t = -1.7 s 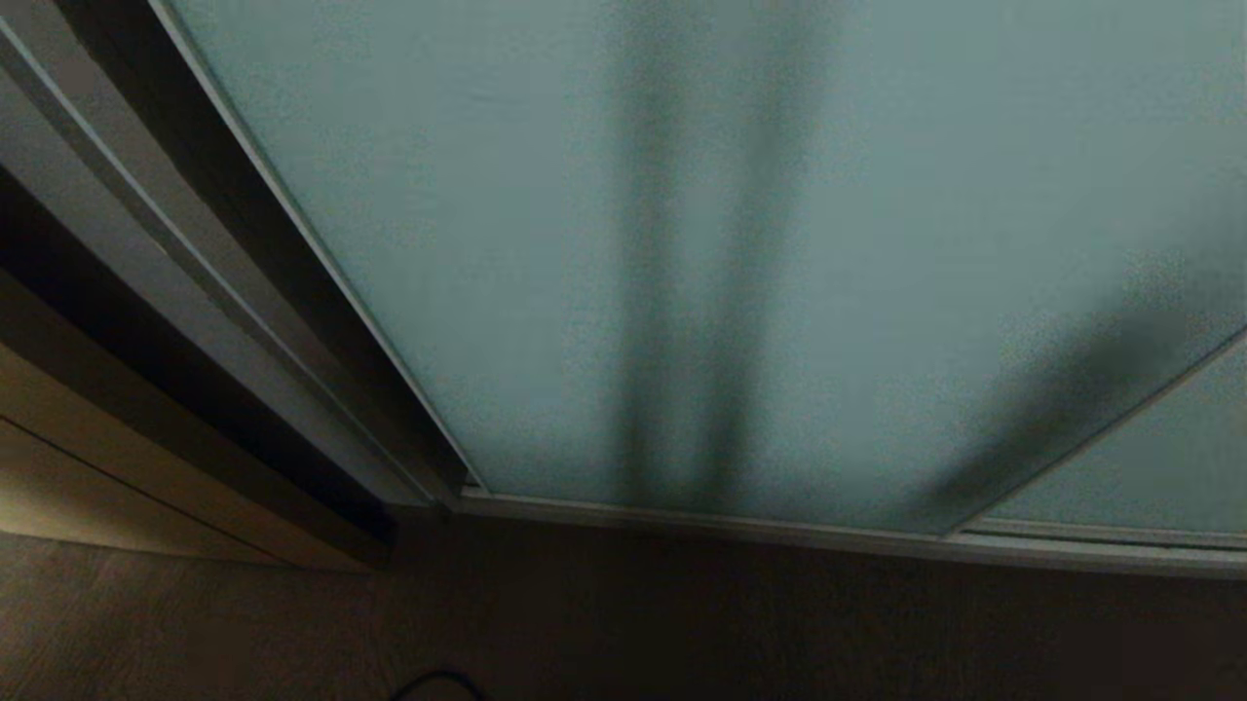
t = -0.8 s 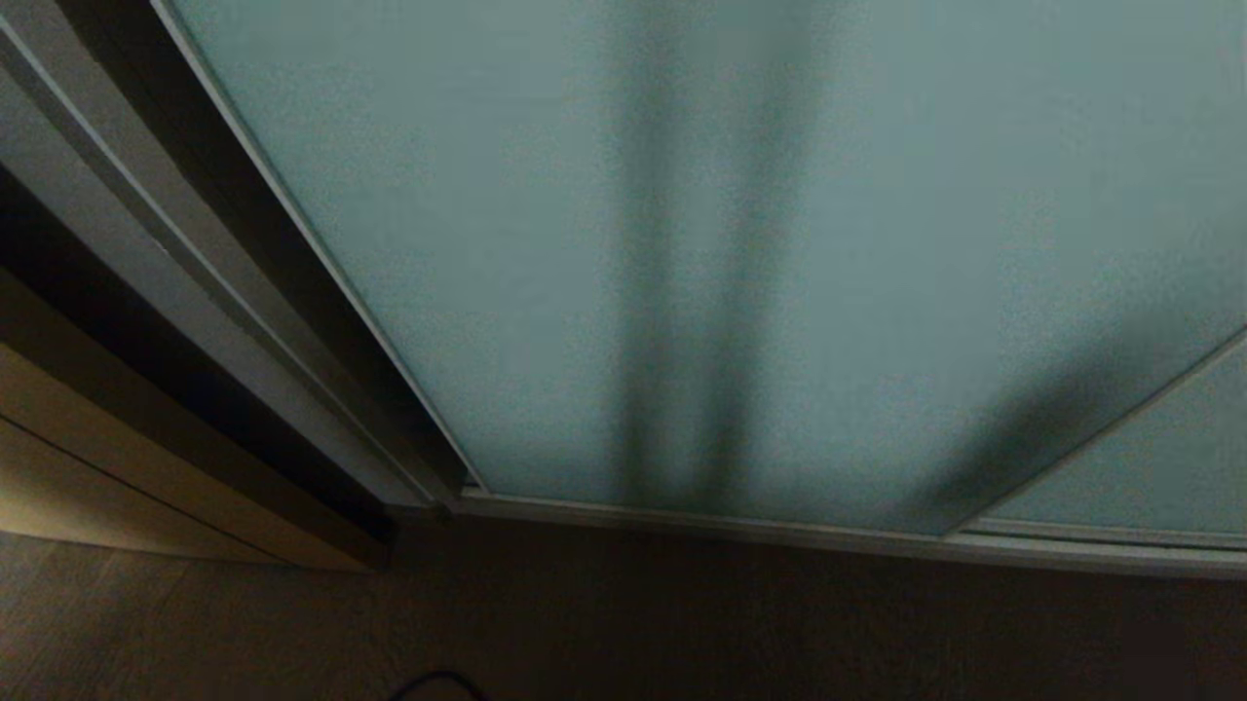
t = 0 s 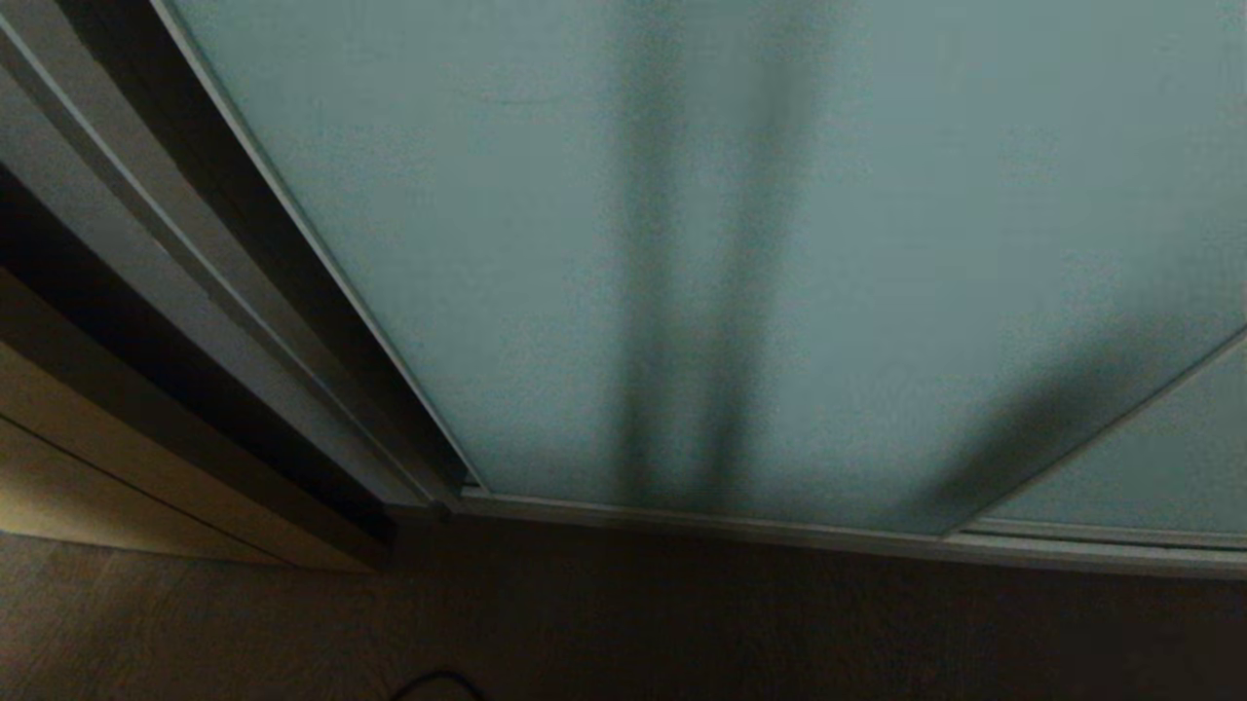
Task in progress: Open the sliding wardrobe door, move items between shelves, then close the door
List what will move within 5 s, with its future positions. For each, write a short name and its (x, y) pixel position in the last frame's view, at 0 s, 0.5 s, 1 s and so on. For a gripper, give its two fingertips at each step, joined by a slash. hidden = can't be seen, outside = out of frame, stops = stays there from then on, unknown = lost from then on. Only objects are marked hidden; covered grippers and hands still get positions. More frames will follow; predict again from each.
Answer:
pale blue sliding wardrobe door: (748, 234) (748, 234) (748, 234) (748, 234) (748, 234) (748, 234) (748, 234) (748, 234) (766, 237) (788, 241) (825, 247)

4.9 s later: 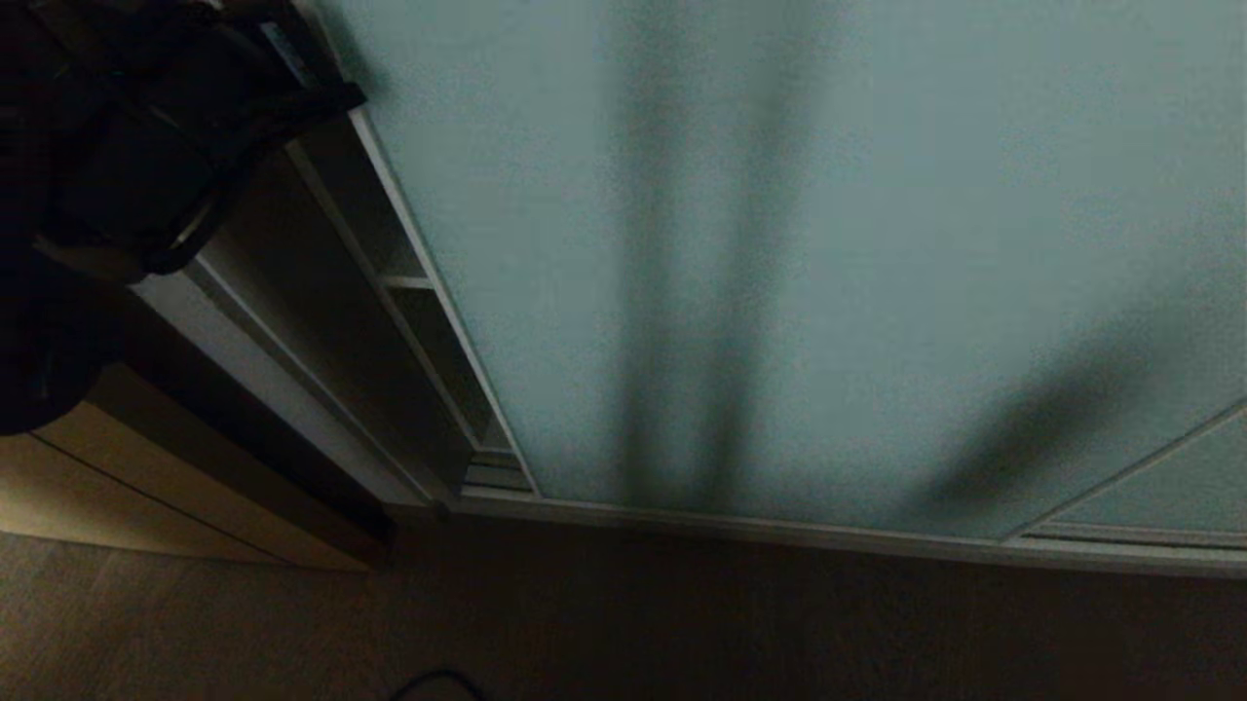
pale blue sliding wardrobe door: (816, 245) (879, 257) (929, 266) (968, 275) (999, 284) (1024, 294) (1050, 306) (1083, 333) (1102, 358) (1113, 381) (1119, 394)
robot's left gripper: outside outside outside (608, 44)/(610, 44) (723, 91)/(726, 91) (778, 111)/(780, 111) (864, 155)/(866, 155) (885, 141)/(887, 141) outside outside (277, 138)/(279, 138)

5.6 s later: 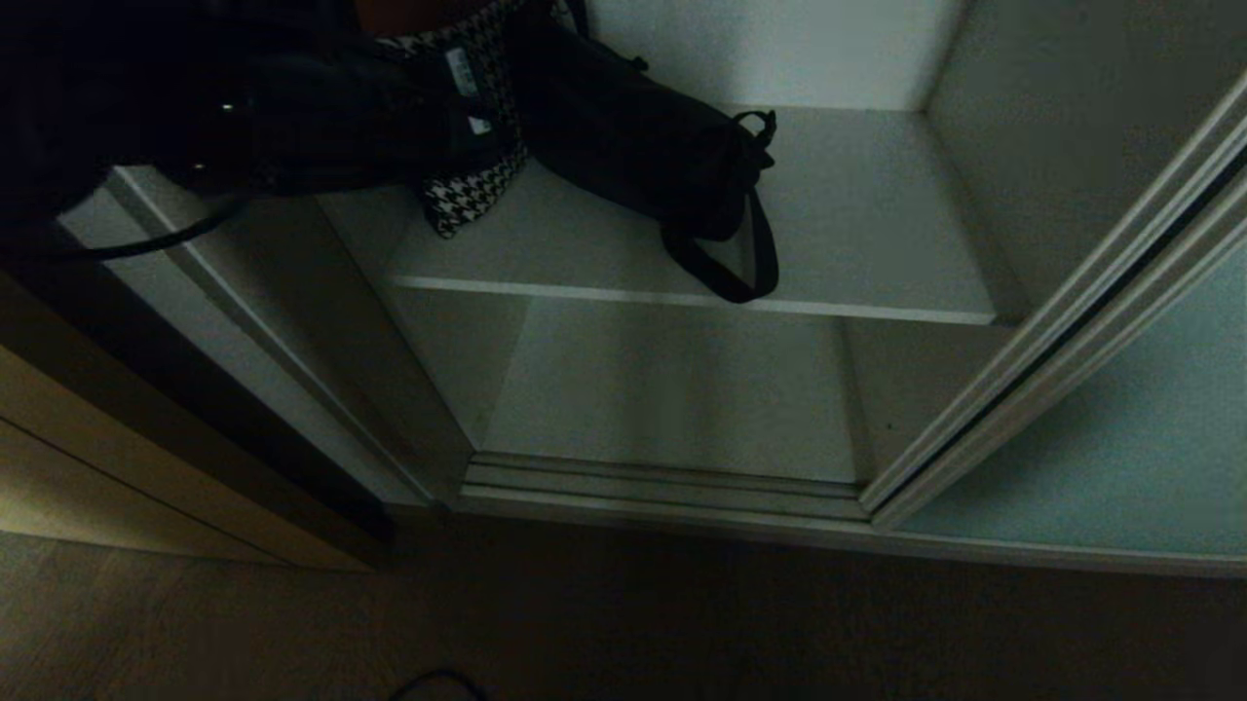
pale blue sliding wardrobe door: (1126, 411) (1126, 411) (1126, 411) (1126, 411) (1126, 411) (1123, 472) (1122, 497) stops
black backpack: (635, 144) (635, 144) (635, 144) (635, 144) (635, 144) (622, 173) (616, 185) (614, 188) (619, 190) (631, 194) (635, 201)
robot's left gripper: (457, 113)/(458, 113) (579, 153)/(613, 132) (595, 175)/(662, 129) (595, 178)/(674, 128) (593, 190)/(676, 138) (593, 186)/(678, 133) (576, 174)/(665, 126) (571, 192)/(637, 160) (595, 178)/(604, 173) (599, 157)/(607, 153) (597, 107)/(605, 104)

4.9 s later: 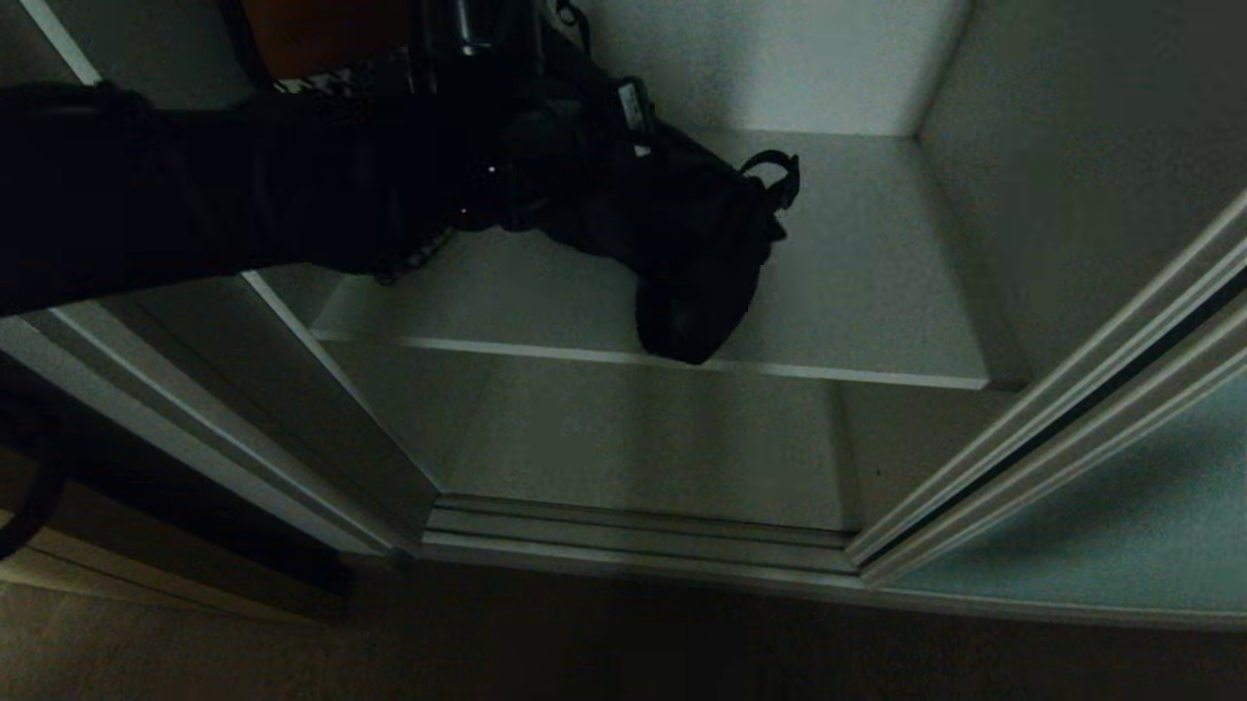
black backpack: (641, 197) (593, 228) (631, 381) (640, 506) (636, 616) (635, 631) stops
robot's left gripper: (600, 117)/(608, 115) (555, 35)/(563, 33) (472, 26)/(474, 26) (441, 113)/(443, 113) (506, 366)/(508, 366) (531, 519)/(533, 519) (569, 524)/(570, 524) (568, 561)/(569, 561) (553, 481)/(555, 481) (270, 361)/(272, 361) (113, 628)/(115, 629)

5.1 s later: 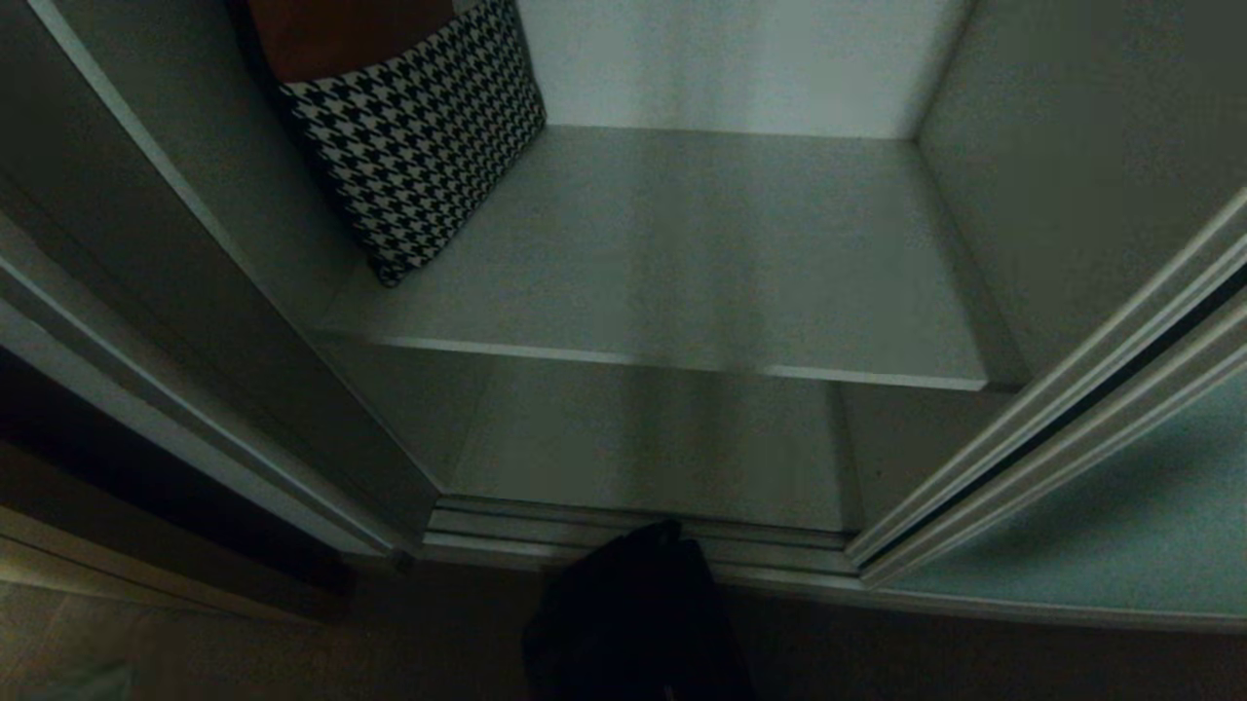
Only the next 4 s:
pale blue sliding wardrobe door: (1122, 497) (1122, 497) (1122, 497) (1122, 497) (1122, 497) (1122, 497) (1122, 494) (1120, 476) (1117, 421)
robot's left gripper: (103, 653)/(105, 653) outside outside outside outside stops

